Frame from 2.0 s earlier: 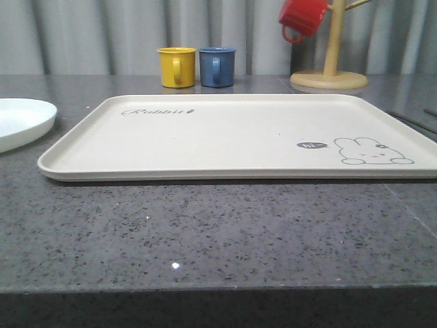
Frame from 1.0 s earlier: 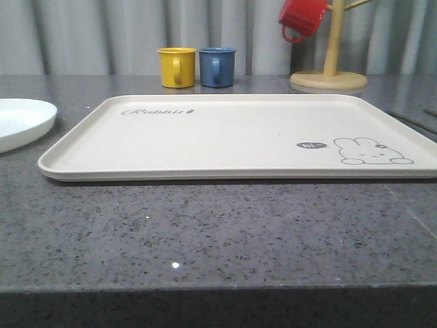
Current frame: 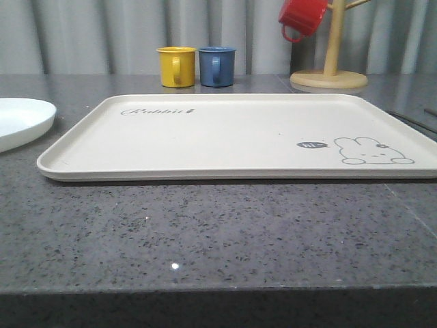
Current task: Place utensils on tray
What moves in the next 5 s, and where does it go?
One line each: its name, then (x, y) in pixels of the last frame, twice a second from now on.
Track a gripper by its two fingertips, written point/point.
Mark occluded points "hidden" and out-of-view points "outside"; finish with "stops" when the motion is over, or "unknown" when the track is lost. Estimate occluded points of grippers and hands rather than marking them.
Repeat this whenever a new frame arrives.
white plate: (19, 124) (19, 124) (19, 124) (19, 124) (19, 124) (19, 124) (19, 124) (19, 124) (13, 114) (89, 42) (132, 34)
left gripper: outside outside outside outside outside outside (24, 132)/(0, 110) (17, 146)/(3, 131) (6, 134)/(0, 123) (120, 45)/(111, 38) (179, 35)/(164, 24)

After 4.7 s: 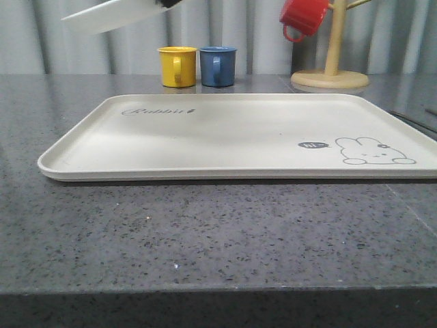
white plate: (123, 10) (139, 53) (155, 96) (165, 122) stops
left gripper: (171, 6)/(160, 1) (186, 58)/(168, 43) (202, 109)/(175, 86) (178, 116)/(149, 88) (95, 54)/(73, 30) outside outside outside outside outside outside

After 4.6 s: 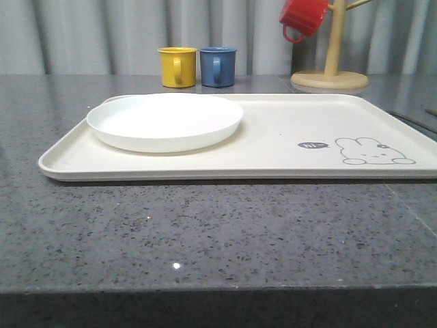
metal fork: (419, 124) (419, 124) (419, 124) (419, 124) (419, 124) (420, 115) (396, 99) (333, 88) (282, 134) stops
right gripper: outside outside outside outside (424, 134)/(436, 135) (429, 126)/(436, 127) (396, 106)/(403, 107) (311, 87)/(319, 88) (269, 130)/(278, 130) (265, 131)/(279, 129) (328, 87)/(355, 86)

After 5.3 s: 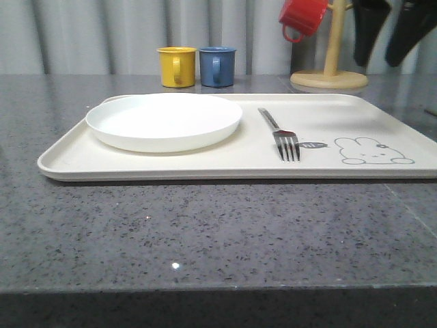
metal chopsticks: (432, 113) (432, 113) (432, 113) hidden (421, 72) (345, 114) (339, 123) (333, 133) stops
right gripper: (361, 65)/(393, 65) outside outside outside outside (341, 117)/(354, 117) (339, 113)/(361, 113) (337, 109)/(368, 109) (412, 88)/(436, 87) outside outside

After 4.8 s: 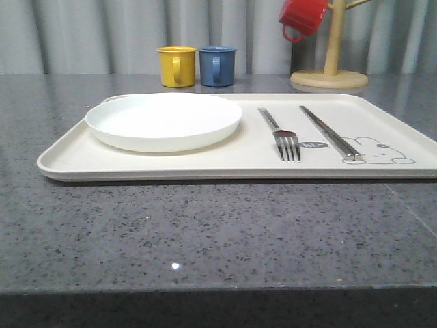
metal spoon: hidden hidden hidden hidden (404, 109) (386, 134) (388, 135) stops
right gripper: outside outside outside outside (382, 107)/(393, 107) (365, 127)/(376, 127) outside outside outside outside outside

